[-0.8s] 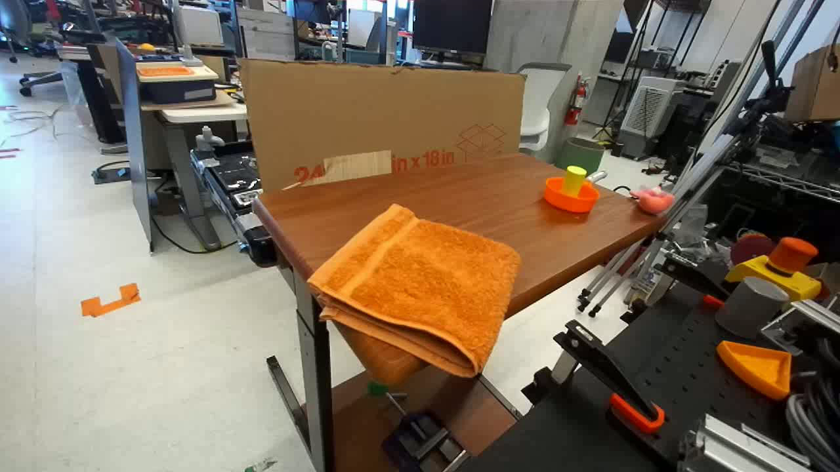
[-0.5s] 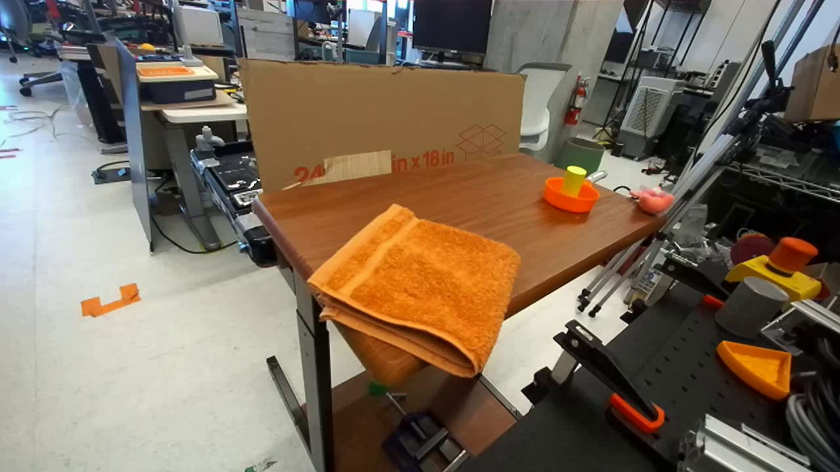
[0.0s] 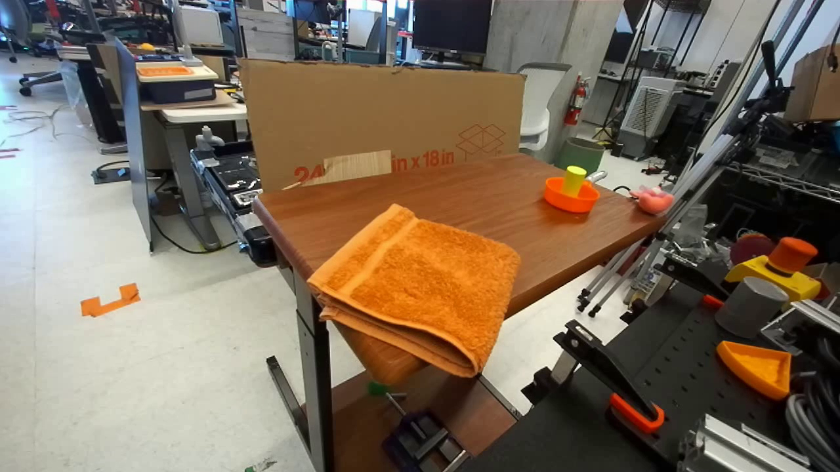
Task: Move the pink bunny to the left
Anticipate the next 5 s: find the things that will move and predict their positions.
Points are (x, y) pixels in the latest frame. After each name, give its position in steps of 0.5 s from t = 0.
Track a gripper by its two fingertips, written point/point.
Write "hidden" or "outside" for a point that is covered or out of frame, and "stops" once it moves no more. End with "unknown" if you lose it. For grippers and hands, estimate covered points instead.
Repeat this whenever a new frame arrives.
pink plush bunny: (652, 201) (652, 201) (652, 201) (652, 201) (652, 201) (652, 201) (648, 200) (645, 200) (659, 195) (688, 163) (612, 132)
robot gripper: outside (730, 66)/(806, 60) (690, 105)/(760, 101) (647, 148)/(711, 145) (619, 182)/(677, 178) (629, 191)/(682, 181) (631, 193)/(669, 185) (633, 195)/(656, 190) (649, 191)/(662, 187) (676, 155)/(688, 151) (601, 121)/(615, 119)

